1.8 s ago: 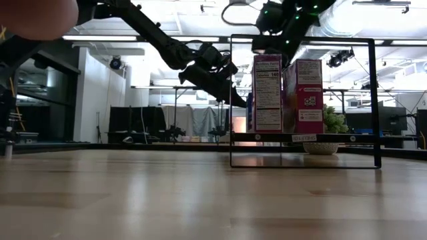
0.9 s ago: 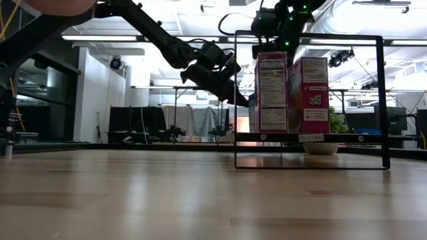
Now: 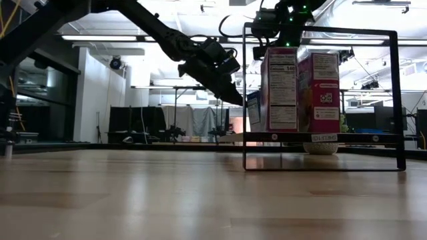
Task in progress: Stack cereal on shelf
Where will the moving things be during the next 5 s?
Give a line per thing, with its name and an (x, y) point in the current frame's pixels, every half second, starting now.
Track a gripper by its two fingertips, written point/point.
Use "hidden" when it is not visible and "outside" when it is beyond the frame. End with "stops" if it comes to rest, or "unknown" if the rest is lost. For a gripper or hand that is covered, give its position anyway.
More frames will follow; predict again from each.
black metal shelf: (316, 107) (317, 107) (324, 105) (329, 103) stops
purple Raisin Bran box: (280, 89) (280, 89) (286, 87) (289, 86) stops
magenta cereal box: (318, 93) (318, 93) (326, 91) (330, 90) stops
blue cereal box: (257, 111) (258, 111) (261, 111) (263, 110) (265, 110) (266, 110) (266, 110) (266, 110) hidden hidden hidden
robot's left gripper: (249, 107)/(249, 107) (249, 106)/(249, 106) (251, 103)/(251, 103) (251, 102)/(251, 102) (248, 101)/(248, 101) (254, 98)/(254, 98) (255, 101)/(255, 101) (257, 112)/(257, 112) (263, 109)/(263, 109) (266, 103)/(266, 103) (266, 103)/(266, 103)
robot's right gripper: (273, 97)/(273, 97) (273, 95)/(273, 95) (274, 89)/(274, 89) (270, 67)/(270, 67) (273, 45)/(273, 45) (276, 33)/(276, 33) (307, 81)/(307, 81) (308, 111)/(308, 111) (299, 108)/(299, 108) (298, 107)/(298, 107) (296, 106)/(296, 106)

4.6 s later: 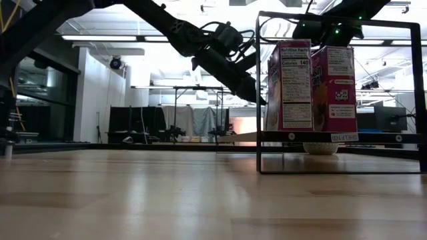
black metal shelf: (331, 103) (328, 104) (326, 104) (324, 105) (316, 107) stops
purple Raisin Bran box: (291, 85) (288, 86) (286, 87) (284, 87) (280, 90) stops
magenta cereal box: (332, 89) (330, 90) (327, 90) (325, 91) (319, 93) stops
robot's left gripper: (265, 103)/(265, 103) (268, 103)/(268, 103) (264, 109)/(264, 109) (260, 110)/(260, 110) (251, 111)/(251, 111) (249, 105)/(249, 105) (244, 85)/(244, 85) (227, 64)/(227, 64) (241, 72)/(241, 72) (259, 81)/(259, 81) (267, 88)/(267, 88)
robot's right gripper: (298, 107)/(298, 107) (296, 106)/(296, 106) (296, 106)/(296, 106) (299, 107)/(299, 107) (310, 107)/(310, 107) (320, 89)/(320, 89) (327, 87)/(327, 87) (328, 83)/(328, 83) (327, 83)/(327, 83) (325, 83)/(325, 83) (324, 82)/(324, 82)

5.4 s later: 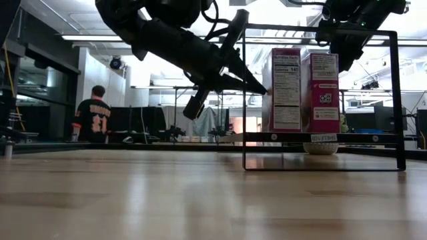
purple Raisin Bran box: (282, 90) (285, 91) (296, 91) stops
magenta cereal box: (318, 93) (318, 93) (327, 93) stops
robot's left gripper: (266, 93)/(266, 93) (265, 99)/(265, 99) (288, 101)/(288, 101) (280, 106)/(280, 106) (276, 106)/(276, 106) (239, 87)/(239, 87) (169, 24)/(169, 24) outside outside outside outside
robot's right gripper: (322, 81)/(322, 81) (321, 81)/(321, 81) (320, 80)/(320, 80) (333, 84)/(333, 84) (338, 79)/(338, 79) (336, 85)/(336, 85) (322, 79)/(322, 79) (314, 75)/(314, 75) (308, 71)/(308, 71) stops

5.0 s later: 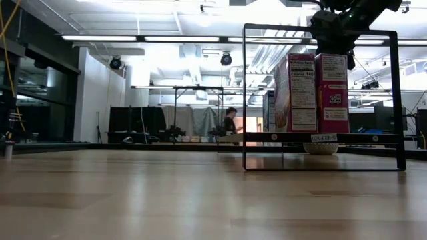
green cereal box: hidden hidden hidden (12, 57) (66, 64) (156, 75) (246, 87) (250, 90) (254, 93) stops
robot's left gripper: outside outside outside outside (148, 30)/(137, 35) (222, 67)/(213, 73) (248, 83)/(240, 88) (252, 86)/(245, 92) (257, 90)/(249, 96) stops

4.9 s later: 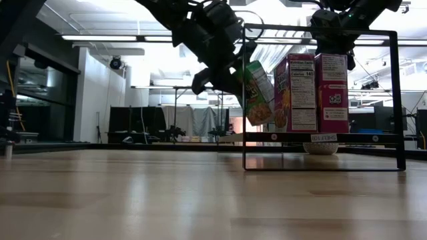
green cereal box: (255, 93) (258, 92) (267, 100) (274, 105) stops
robot's left gripper: (259, 89)/(249, 97) (262, 87)/(250, 98) (266, 75)/(254, 87) (265, 75)/(252, 87) (244, 61)/(241, 65) (256, 84)/(256, 84) (259, 90)/(259, 90) (267, 91)/(267, 91) (269, 89)/(269, 89) (272, 84)/(272, 84) (253, 60)/(253, 60)

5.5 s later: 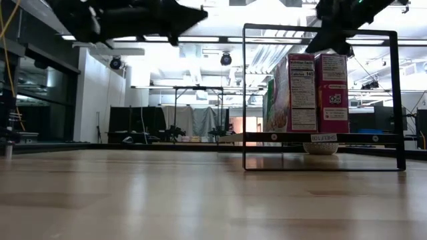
robot's left gripper: (210, 17)/(210, 17) (185, 19)/(185, 19) (147, 44)/(147, 44) (117, 49)/(117, 49) (93, 43)/(93, 43) (94, 47)/(94, 47) stops
robot's right gripper: (305, 54)/(305, 54) (320, 26)/(320, 26) (323, 27)/(323, 27) (323, 27)/(323, 27) (337, 19)/(337, 19) (351, 29)/(351, 29) (337, 29)/(337, 29) (332, 44)/(332, 44) (339, 52)/(339, 52) (339, 59)/(339, 59) (339, 59)/(339, 59)

